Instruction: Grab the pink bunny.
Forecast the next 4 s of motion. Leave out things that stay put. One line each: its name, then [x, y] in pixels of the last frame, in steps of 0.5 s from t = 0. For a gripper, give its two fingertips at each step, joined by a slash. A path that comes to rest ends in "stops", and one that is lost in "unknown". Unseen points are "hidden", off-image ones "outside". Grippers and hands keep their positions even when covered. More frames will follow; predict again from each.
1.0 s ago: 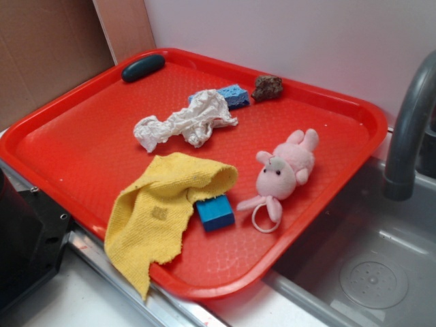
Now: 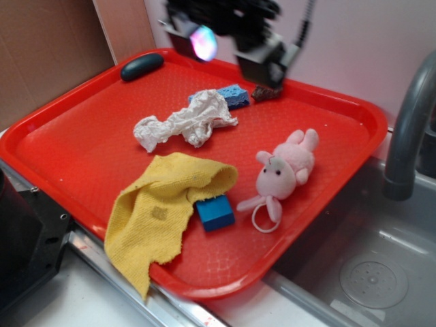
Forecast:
pink plush bunny: [285, 172] [283, 172] [277, 174] [272, 172] [255, 161] [249, 157] [249, 157] [245, 154] [207, 98]
yellow cloth: [159, 212] [159, 212] [159, 212] [159, 211] [156, 209] [155, 208] [155, 208] [155, 208] [151, 205]
blue block: [213, 204] [212, 204] [212, 204] [209, 204] [201, 202] stops
robot's right gripper: [198, 59]/[253, 76] [263, 135]/[305, 157] [251, 153]/[284, 176] [257, 159]/[279, 174] [194, 68]/[208, 73] [148, 28]/[169, 30] [198, 117]/[248, 123] [231, 160]/[280, 168] [202, 108]/[233, 115]

